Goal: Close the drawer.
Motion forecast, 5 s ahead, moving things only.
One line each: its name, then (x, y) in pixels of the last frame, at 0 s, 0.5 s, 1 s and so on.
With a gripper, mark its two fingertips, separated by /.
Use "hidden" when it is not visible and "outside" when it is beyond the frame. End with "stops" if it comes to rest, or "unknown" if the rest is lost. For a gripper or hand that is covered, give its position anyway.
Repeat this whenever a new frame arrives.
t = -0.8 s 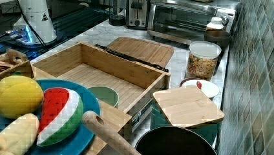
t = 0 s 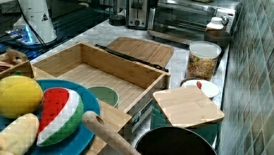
wooden drawer with black handle: (103, 82) (103, 82) (103, 82) (103, 82) (103, 82) (95, 88) (82, 97) (69, 106) (60, 112) (57, 115) (53, 117)
black robot gripper: outside (154, 22)/(158, 22) (151, 40)/(154, 41) (146, 51)/(149, 52) (139, 58)/(143, 59) (129, 66)/(132, 67) (116, 73)/(119, 74) (102, 81)/(106, 82) (93, 86)/(97, 87) (90, 88)/(94, 89) (87, 90)/(91, 92)

